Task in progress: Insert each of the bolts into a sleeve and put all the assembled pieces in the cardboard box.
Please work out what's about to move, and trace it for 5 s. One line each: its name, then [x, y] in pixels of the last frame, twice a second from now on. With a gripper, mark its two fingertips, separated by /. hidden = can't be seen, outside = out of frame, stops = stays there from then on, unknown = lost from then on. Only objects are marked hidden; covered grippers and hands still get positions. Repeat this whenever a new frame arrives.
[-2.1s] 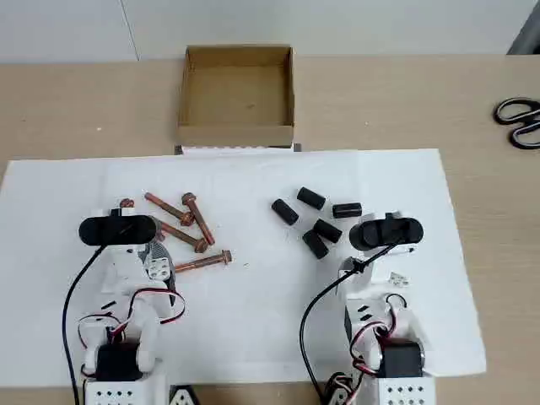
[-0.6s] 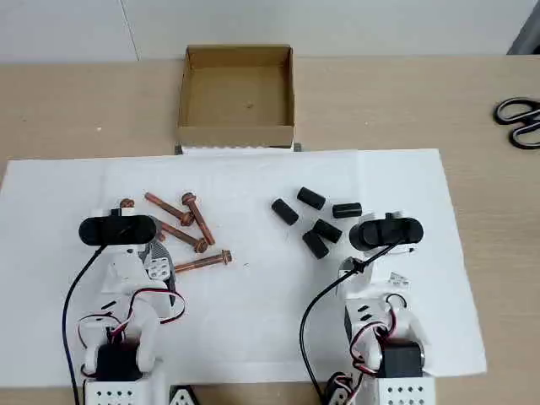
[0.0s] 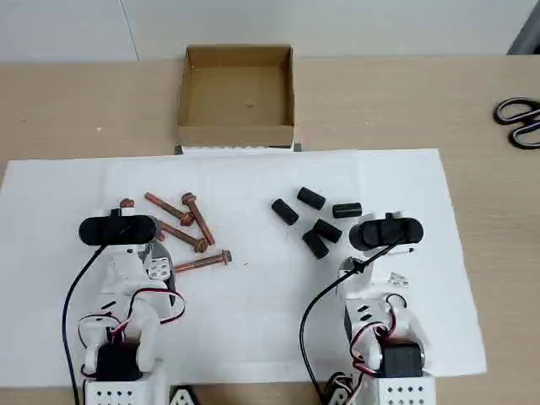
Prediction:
left gripper: [138, 228]/[144, 228] [138, 228]/[144, 228] [126, 207]/[134, 207] [112, 193]/[118, 193] [103, 189]/[111, 189] [104, 207]/[112, 207] [108, 218]/[116, 218] [112, 226]/[120, 226] [113, 225]/[122, 225] [114, 227]/[123, 227] [127, 225]/[135, 226]
right gripper: [360, 242]/[367, 242] [360, 242]/[367, 242] [378, 228]/[385, 228] [401, 205]/[407, 205] [406, 204]/[413, 203] [381, 216]/[394, 206] [335, 215]/[350, 200] [296, 221]/[310, 201] [284, 229]/[298, 204] [281, 224]/[293, 205] [296, 220]/[307, 204]

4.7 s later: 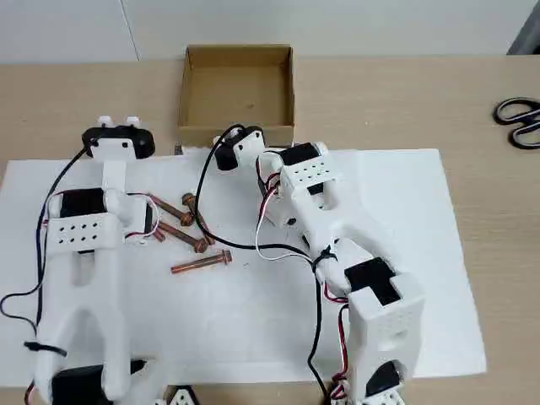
black sleeve: hidden hidden [343, 210] [356, 210] [363, 218] stops
left gripper: [115, 228]/[123, 228] [133, 223]/[141, 225] [151, 219]/[158, 221] [169, 228]/[179, 235] [181, 233]/[195, 249] [192, 233]/[208, 253] [201, 238]/[215, 258] [203, 245]/[215, 266] [205, 249]/[215, 271] [208, 252]/[216, 272] [210, 253]/[215, 263]
right gripper: [280, 223]/[292, 205] [303, 219]/[315, 204] [327, 215]/[338, 202] [348, 213]/[362, 203] [355, 220]/[371, 210] stops

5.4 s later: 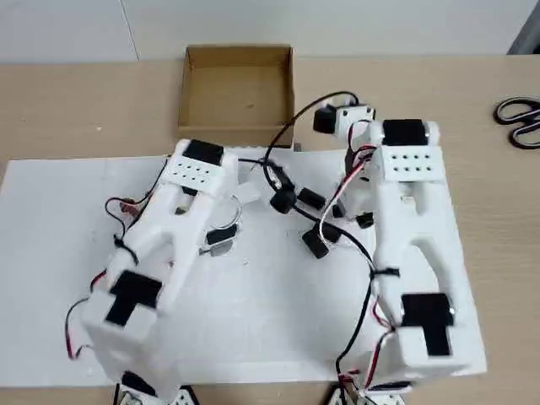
black sleeve: [365, 219] hidden hidden [339, 242] [299, 252] [266, 267] [254, 271] [257, 265] stops
copper bolt: [194, 256] [182, 230] hidden [189, 202] [190, 217] [213, 233] [226, 240] [226, 242] stops
left gripper: [208, 247]/[213, 256] [197, 223]/[202, 230] [184, 195]/[194, 199] [181, 194]/[196, 193] [174, 206]/[192, 200] [191, 222]/[211, 214] [206, 228]/[226, 221] stops
right gripper: [356, 220]/[373, 211] [352, 223]/[370, 215] [348, 247]/[368, 240] [330, 245]/[350, 237] [289, 256]/[310, 245] [252, 270]/[275, 256] [241, 273]/[263, 257] [244, 268]/[264, 251] [243, 267]/[262, 249] [240, 269]/[259, 251] [238, 269]/[257, 251]

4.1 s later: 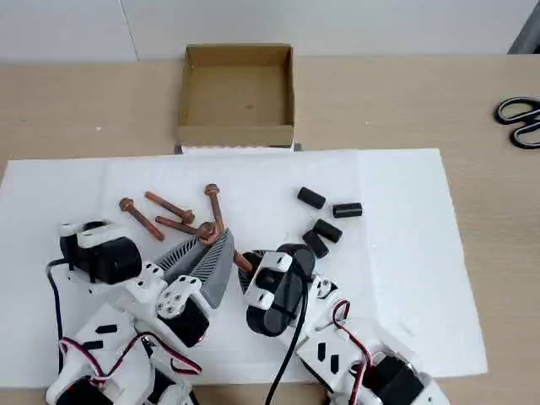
black sleeve: [253, 266] [253, 266] [253, 266] [252, 267] [251, 264] [251, 263] [254, 265] [261, 256] [294, 239] [313, 224] [302, 162]
copper bolt: [225, 249] [224, 247] [224, 244] [223, 242] [230, 248] [241, 256] [252, 265] [261, 257] [294, 240] [314, 225] [303, 163]
left gripper: [208, 234]/[229, 228] [208, 232]/[228, 226] [207, 230]/[228, 224] [207, 229]/[227, 223] [212, 233]/[233, 228] [219, 237]/[246, 235] [221, 234]/[258, 241] [180, 224]/[201, 227] [144, 225]/[152, 225] [138, 235]/[146, 235] [139, 238]/[147, 238]
right gripper: [240, 269]/[260, 251] [239, 269]/[258, 251] [238, 269]/[257, 251] [237, 269]/[256, 251] [237, 268]/[253, 247] [239, 267]/[254, 245] [241, 269]/[258, 247] [248, 260]/[264, 239] [280, 239]/[301, 227] [299, 222]/[322, 216] [288, 163]/[312, 156]

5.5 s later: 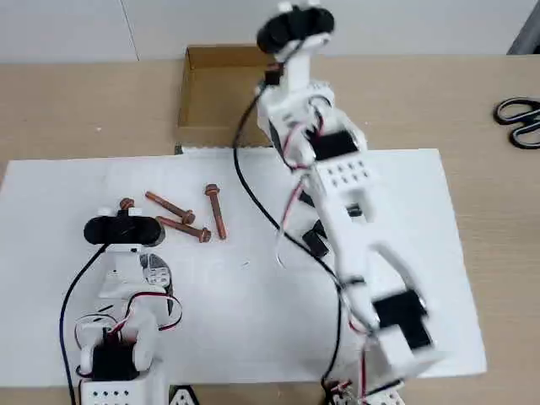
black sleeve: [273, 78] [267, 74] [271, 80] [276, 87] [280, 93] stops
copper bolt: [275, 80] [268, 78] [273, 85] [277, 91] [281, 98] stops
right gripper: [262, 84]/[283, 77] [257, 80]/[277, 74] [265, 86]/[286, 79] [273, 92]/[295, 84] [280, 98]/[304, 89] [298, 144]/[318, 130] [306, 190]/[323, 171] [306, 201]/[322, 181] [306, 204]/[320, 184] [307, 207]/[319, 188] [307, 209]/[318, 191]

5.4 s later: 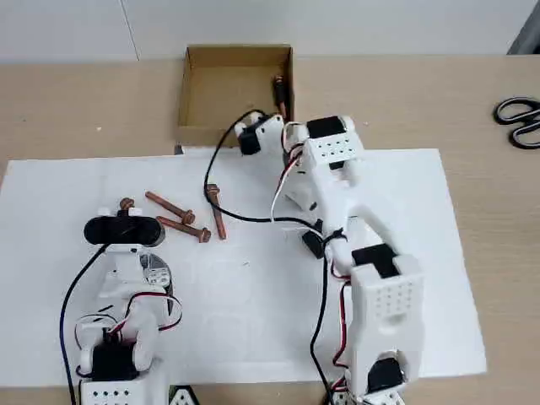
black sleeve: hidden [321, 206] [375, 224] [393, 266] [401, 278] stops
left gripper: [139, 238]/[147, 238] [139, 238]/[147, 238] [132, 224]/[140, 224] [136, 200]/[144, 200] [167, 191]/[178, 191] [190, 195]/[212, 192] [193, 199]/[230, 194] [191, 198]/[225, 190] [197, 206]/[227, 199] [199, 207]/[219, 202] [199, 203]/[211, 201]
right gripper: [305, 208]/[316, 191] [314, 210]/[327, 197] [365, 224]/[383, 217] [383, 266]/[402, 260] [391, 277]/[410, 271] stops

